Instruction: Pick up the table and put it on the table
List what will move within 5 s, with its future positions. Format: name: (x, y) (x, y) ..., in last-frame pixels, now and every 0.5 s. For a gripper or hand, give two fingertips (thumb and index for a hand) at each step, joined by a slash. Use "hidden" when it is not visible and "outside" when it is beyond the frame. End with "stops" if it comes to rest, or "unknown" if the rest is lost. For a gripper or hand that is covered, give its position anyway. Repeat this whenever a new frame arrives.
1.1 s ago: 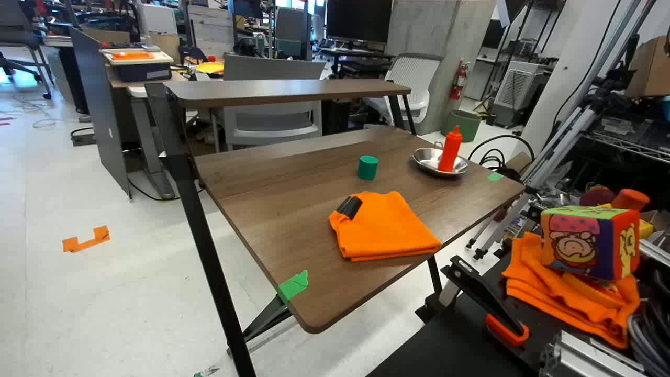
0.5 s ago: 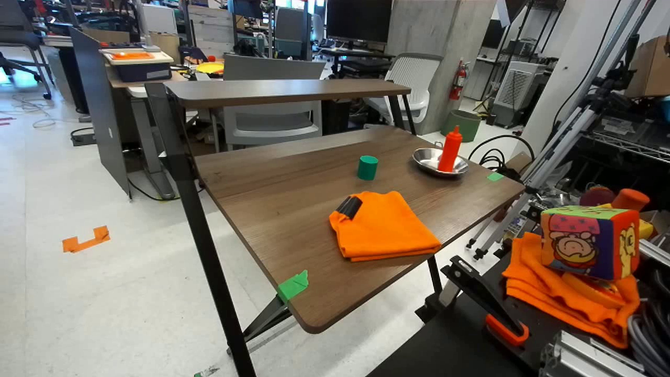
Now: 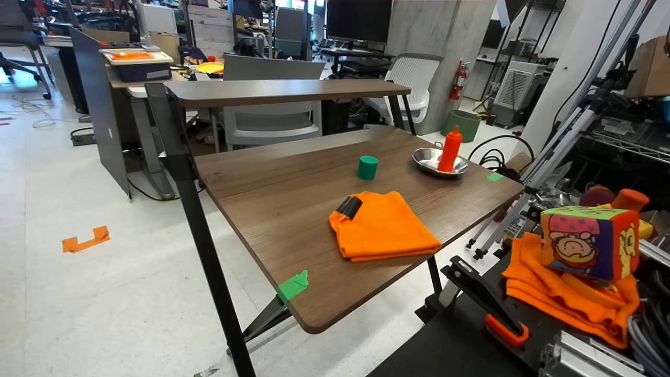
red squeeze bottle: (450, 150) (450, 150) (450, 150) (450, 150) (450, 150) (450, 150) (450, 150) (450, 149) (448, 138) (427, 99) (415, 115)
black robot gripper: outside outside (563, 43)/(593, 54) (507, 65)/(537, 74) (470, 91)/(500, 95) (457, 115)/(484, 117) (444, 140)/(469, 139) (449, 148)/(464, 146) (448, 137)/(462, 135) (427, 96)/(441, 95) (414, 113)/(429, 111)
human hand: outside outside (664, 105)/(651, 110) (649, 120)/(635, 125) (640, 135)/(624, 140) (640, 148)/(620, 153) (639, 160)/(615, 166) (642, 155)/(620, 162) (652, 128)/(635, 132) (630, 119)/(613, 123) (632, 130)/(613, 131)

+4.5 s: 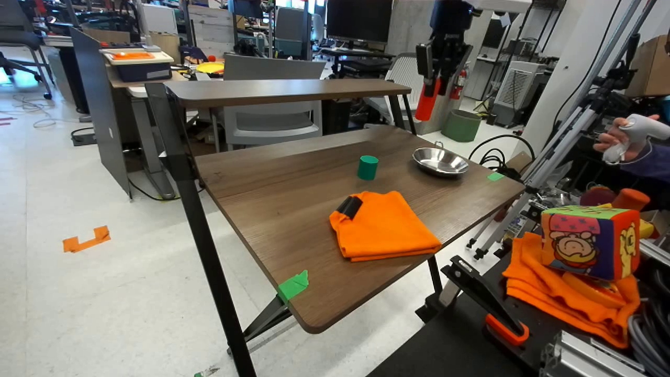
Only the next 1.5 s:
red squeeze bottle: (428, 97) (416, 114) (403, 131) (392, 147)
black robot gripper: (428, 95)/(442, 94) (415, 112)/(430, 110) (402, 129)/(418, 126) (390, 145)/(407, 141)
human hand: (630, 118)/(613, 123) (632, 129)/(613, 130) (633, 140)/(613, 138) (634, 150)/(612, 145)

